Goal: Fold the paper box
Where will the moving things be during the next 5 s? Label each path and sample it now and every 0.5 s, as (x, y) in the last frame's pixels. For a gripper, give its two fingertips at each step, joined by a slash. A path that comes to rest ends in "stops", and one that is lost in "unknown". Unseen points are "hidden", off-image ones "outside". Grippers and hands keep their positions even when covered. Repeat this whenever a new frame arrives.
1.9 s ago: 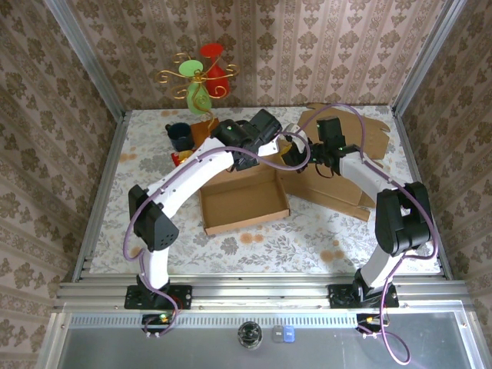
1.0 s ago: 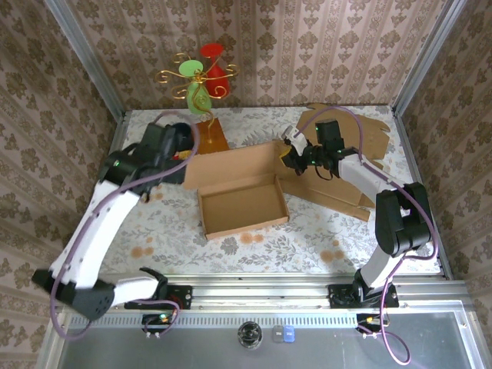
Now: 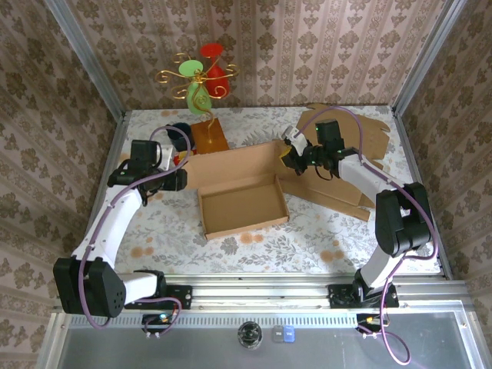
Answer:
brown cardboard box: (238, 190) (238, 189) (237, 185) (237, 179) (235, 172) (234, 178) (232, 182) (231, 184) (229, 185) stops
robot's left gripper: (165, 177)/(183, 178) (178, 172)/(185, 173) (188, 172)/(188, 172) (190, 166)/(191, 166) (192, 162)/(193, 162) (193, 170)/(193, 170) (192, 173)/(192, 173) (188, 164)/(188, 164) (187, 179)/(188, 179) (190, 188)/(190, 188) (190, 189)/(191, 189)
robot's right gripper: (280, 157)/(280, 157) (280, 157)/(280, 157) (278, 156)/(278, 155) (276, 149)/(277, 149) (272, 144)/(272, 143) (270, 151)/(271, 151) (267, 155)/(267, 155) (261, 148)/(262, 148) (262, 159)/(263, 159) (260, 174)/(271, 175) (269, 177)/(281, 180)

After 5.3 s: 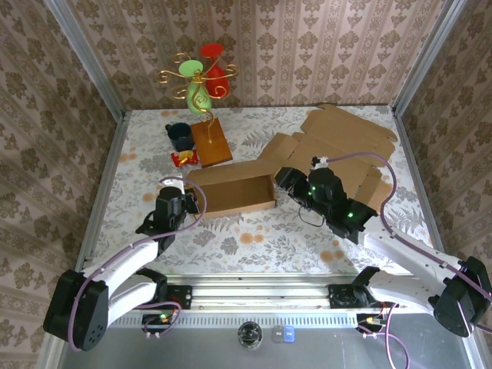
robot's left gripper: (190, 189)/(191, 189) (191, 189)/(191, 189) (191, 188)/(191, 188) (191, 189)/(191, 189) (184, 192)/(200, 189) (167, 183)/(177, 175) (179, 183)/(191, 173) (182, 195)/(193, 187) (187, 198)/(195, 193) stops
robot's right gripper: (277, 173)/(286, 181) (259, 170)/(263, 180) (256, 173)/(260, 182) (255, 176)/(255, 178) (255, 177)/(255, 177) (255, 177)/(255, 178) (255, 179)/(255, 179) (257, 186)/(257, 186) (259, 193)/(261, 198) (288, 166)/(301, 175) (267, 167)/(279, 172)

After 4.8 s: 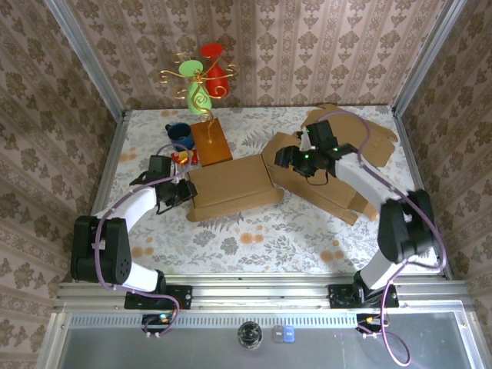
brown cardboard box: (234, 188) (234, 188) (233, 188) (231, 187) (229, 185) (227, 183) (227, 180) (236, 186) (246, 199) (248, 202) (250, 205)
robot's left gripper: (189, 196)/(195, 193) (190, 196)/(195, 193) (192, 195)/(194, 194) (192, 194)/(192, 194) (188, 194)/(188, 194) (186, 194)/(187, 194) (181, 194)/(185, 193) (200, 163)/(213, 172) (232, 191)/(235, 216) (230, 194)/(230, 219) (235, 200)/(233, 218)
robot's right gripper: (276, 162)/(289, 168) (264, 176)/(274, 179) (264, 178)/(275, 181) (261, 175)/(275, 180) (259, 173)/(271, 178) (250, 174)/(260, 179) (249, 170)/(255, 177) (263, 173)/(268, 185) (278, 195)/(281, 210) (281, 203)/(283, 218) (282, 202)/(284, 217)

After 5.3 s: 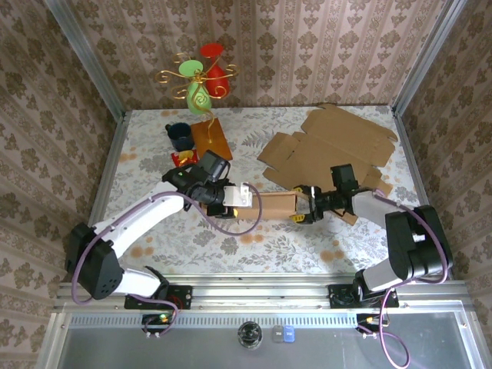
brown cardboard box: (251, 207) (246, 203) (241, 201) (241, 201) (240, 201) (240, 201) (239, 201) (240, 200) (242, 201) (241, 205) (241, 205)
robot's right gripper: (289, 197)/(291, 216) (310, 174)/(312, 194) (275, 189)/(282, 204) (264, 188)/(269, 199) (264, 190)/(270, 201) (260, 191)/(270, 205) (252, 193)/(259, 203) (269, 183)/(279, 193) (293, 172)/(304, 172) (283, 182)/(293, 179) (285, 181)/(291, 179)

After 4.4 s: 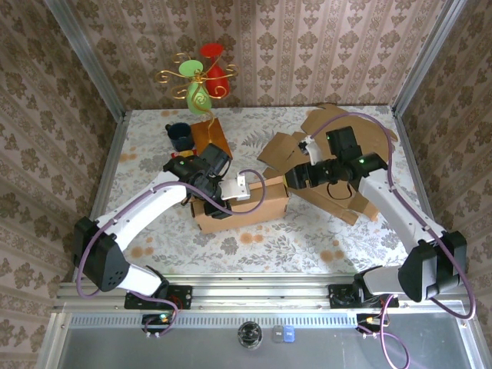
robot's left gripper: (226, 200)/(229, 213) (226, 200)/(229, 212) (226, 201)/(228, 213) (226, 201)/(228, 211) (227, 201)/(229, 210) (227, 200)/(229, 210) (226, 199)/(229, 209) (225, 194)/(230, 208) (218, 188)/(228, 204) (213, 183)/(227, 201) (195, 177)/(208, 187)
robot's right gripper: (284, 180)/(294, 176) (284, 182)/(290, 179) (286, 181)/(289, 180) (286, 181)/(287, 181) (286, 181)/(286, 181) (286, 184)/(287, 184) (285, 183)/(286, 183) (288, 183)/(288, 183) (286, 184)/(286, 184) stops

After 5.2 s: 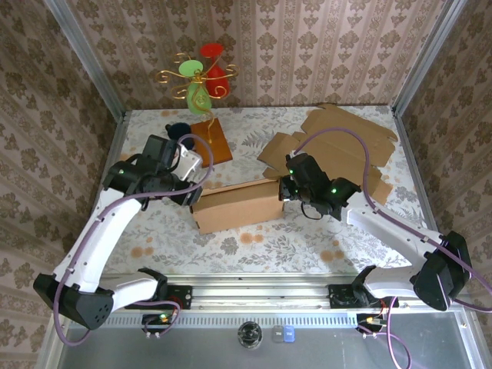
robot's left gripper: (182, 184)/(196, 192) (170, 192)/(185, 197) (179, 194)/(185, 196) (184, 194)/(184, 194) (188, 193)/(188, 193) (190, 195)/(190, 195) (190, 197)/(190, 197) (191, 204)/(191, 204) stops
robot's right gripper: (283, 183)/(284, 183) (283, 183)/(283, 183) (283, 183)/(283, 183) (283, 183)/(283, 183) (283, 183)/(283, 183) (282, 183)/(283, 183) (282, 183)/(283, 183) (282, 184)/(283, 184) (291, 180)/(304, 193) (284, 178)/(287, 200) (281, 182)/(283, 196)

